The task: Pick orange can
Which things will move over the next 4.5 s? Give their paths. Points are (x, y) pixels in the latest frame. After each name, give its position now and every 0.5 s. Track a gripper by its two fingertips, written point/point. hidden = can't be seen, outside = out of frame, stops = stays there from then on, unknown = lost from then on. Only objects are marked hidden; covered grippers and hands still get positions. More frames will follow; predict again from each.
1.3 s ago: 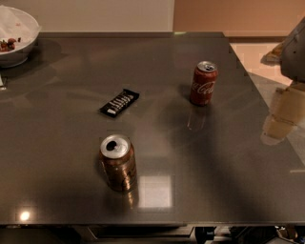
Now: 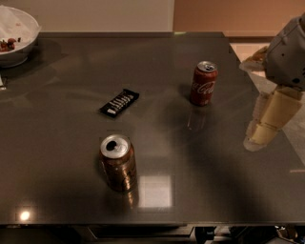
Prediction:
orange can: (119, 163) (119, 163) (119, 163) (119, 163) (119, 163) (119, 163) (118, 164) (119, 163) (128, 148) (136, 134)
robot gripper: (249, 146)/(241, 67) (215, 160)/(210, 80) (181, 174)/(178, 93) (153, 184)/(154, 103) (132, 193)/(136, 110) (117, 199)/(122, 115) (107, 190)/(112, 128) (101, 176)/(105, 138) (111, 157)/(115, 122) (120, 142)/(124, 108)

